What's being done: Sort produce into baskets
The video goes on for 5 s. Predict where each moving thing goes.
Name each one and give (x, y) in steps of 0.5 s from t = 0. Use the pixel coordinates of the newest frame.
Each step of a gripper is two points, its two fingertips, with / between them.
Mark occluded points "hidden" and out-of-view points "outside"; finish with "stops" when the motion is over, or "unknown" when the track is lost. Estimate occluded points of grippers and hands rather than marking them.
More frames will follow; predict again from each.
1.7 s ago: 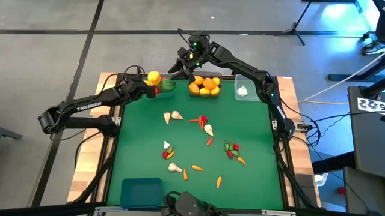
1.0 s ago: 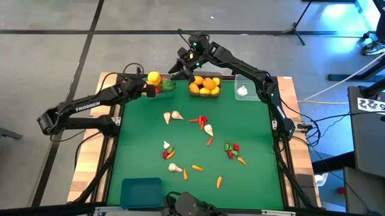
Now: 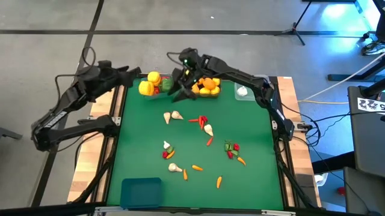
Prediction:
robot's left gripper: (129, 67)/(139, 69) (129, 89)/(136, 91) (123, 98)/(129, 101) (128, 106)/(135, 107) (149, 107)/(150, 106) (146, 96)/(137, 105) (157, 100)/(152, 108) (128, 91)/(125, 106) (133, 103)/(132, 112) (140, 111)/(143, 116) (141, 108)/(143, 113)
robot's right gripper: (172, 103)/(168, 96) (180, 113)/(179, 104) (175, 116)/(176, 107) (174, 116)/(175, 107) (187, 106)/(188, 96) (208, 119)/(209, 109) (206, 105)/(210, 95) (212, 95)/(215, 87) (191, 104)/(195, 96) (181, 106)/(185, 96) (180, 111)/(183, 102)

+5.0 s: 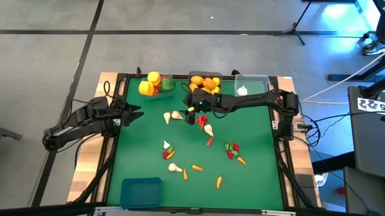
cream garlic bulb: (177, 115) (177, 115) (177, 115) (177, 115) (176, 115) (181, 99) (208, 82) (244, 91) (247, 93) stops
robot's left gripper: (141, 108)/(143, 113) (141, 108)/(143, 113) (139, 106)/(142, 108) (137, 105)/(142, 108) (137, 103)/(142, 106) (136, 103)/(141, 106) (136, 103)/(141, 106) (137, 102)/(142, 105) (147, 105)/(152, 111) (161, 109)/(163, 119) (165, 110)/(168, 120)
robot's right gripper: (180, 111)/(183, 102) (172, 116)/(175, 107) (173, 120)/(177, 109) (174, 123)/(178, 113) (176, 117)/(177, 115) (170, 106)/(171, 103) (210, 88)/(211, 86) (245, 86)/(248, 85) (242, 87)/(253, 84) stops

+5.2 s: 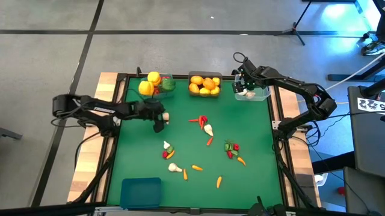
slender garlic bulb: (166, 118) (166, 117) (168, 117) (171, 105) (176, 89) (174, 82) (174, 82) (174, 82) (176, 81) (177, 79) (179, 76)
robot's left gripper: (166, 110)/(169, 120) (164, 113)/(168, 121) (166, 115)/(169, 119) (170, 113)/(173, 116) (175, 90)/(176, 93) (175, 84)/(174, 84) (175, 84)/(174, 85) (175, 85)/(174, 85) (175, 85)/(174, 85) (175, 86)/(174, 87) (164, 77)/(160, 80)
robot's right gripper: (240, 88)/(250, 86) (239, 87)/(249, 85) (226, 88)/(236, 85) (206, 95)/(212, 87) (196, 93)/(199, 79) (191, 89)/(195, 75) (176, 90)/(180, 75) (168, 91)/(170, 77) (168, 88)/(171, 77) (169, 86)/(170, 80) (174, 78)/(176, 72)

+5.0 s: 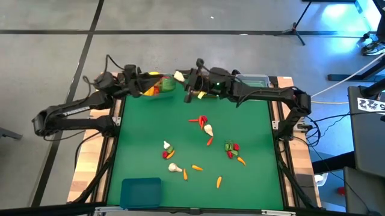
slender garlic bulb: (179, 76) (213, 69) (236, 82) (237, 86) (238, 87) hidden (238, 88) (238, 88) (238, 88) (238, 88) hidden
robot's left gripper: (164, 77)/(160, 80) (155, 75)/(155, 78) (155, 77)/(156, 80) (155, 76)/(156, 79) (157, 83)/(158, 88) (157, 83)/(158, 88) (158, 86)/(159, 91) stops
robot's right gripper: (174, 78)/(176, 72) (211, 71)/(213, 66) (238, 84)/(241, 81) (238, 89)/(244, 85) (233, 78)/(241, 74) (213, 106)/(220, 100) (205, 129)/(215, 122) (203, 133)/(213, 126) (209, 131)/(210, 130) (217, 113)/(220, 110) (248, 81)/(251, 80)

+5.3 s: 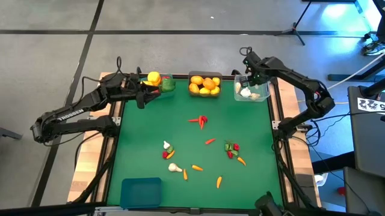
small white garlic bulb: (167, 145) (167, 145) (167, 145) (167, 145) (167, 145) (167, 145) (167, 145) (167, 145) (167, 144) (170, 137) (185, 113)
robot's right gripper: (253, 83)/(257, 83) (249, 86)/(256, 85) (242, 84)/(250, 83) (195, 109)/(198, 103) (172, 128)/(173, 120) (162, 146)/(162, 134) (161, 149)/(162, 139) (164, 151)/(165, 141) (166, 147)/(167, 142) (165, 138)/(166, 134) (181, 116)/(181, 112)

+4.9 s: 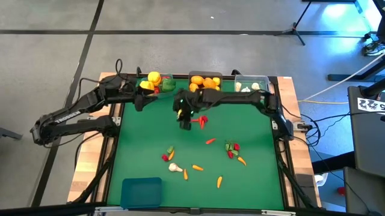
small white garlic bulb: (180, 117) (203, 95) (227, 86) (238, 84) (240, 86) hidden (240, 90) hidden (240, 90) stops
robot's left gripper: (154, 92)/(157, 98) (152, 91)/(154, 97) (151, 89)/(154, 95) (150, 87)/(154, 93) (149, 86)/(154, 91) (149, 85)/(153, 90) (149, 85)/(153, 90) (149, 85)/(153, 90) (149, 85)/(153, 90) (148, 88)/(153, 93) (147, 91)/(152, 97)
robot's right gripper: (178, 121)/(178, 117) (201, 100)/(202, 96) (225, 83)/(227, 80) (232, 82)/(235, 80) (241, 79)/(244, 78) (242, 86)/(247, 85) (241, 79)/(248, 77) (224, 93)/(227, 88) (195, 129)/(198, 120) (172, 152)/(175, 142) (173, 168)/(177, 158)

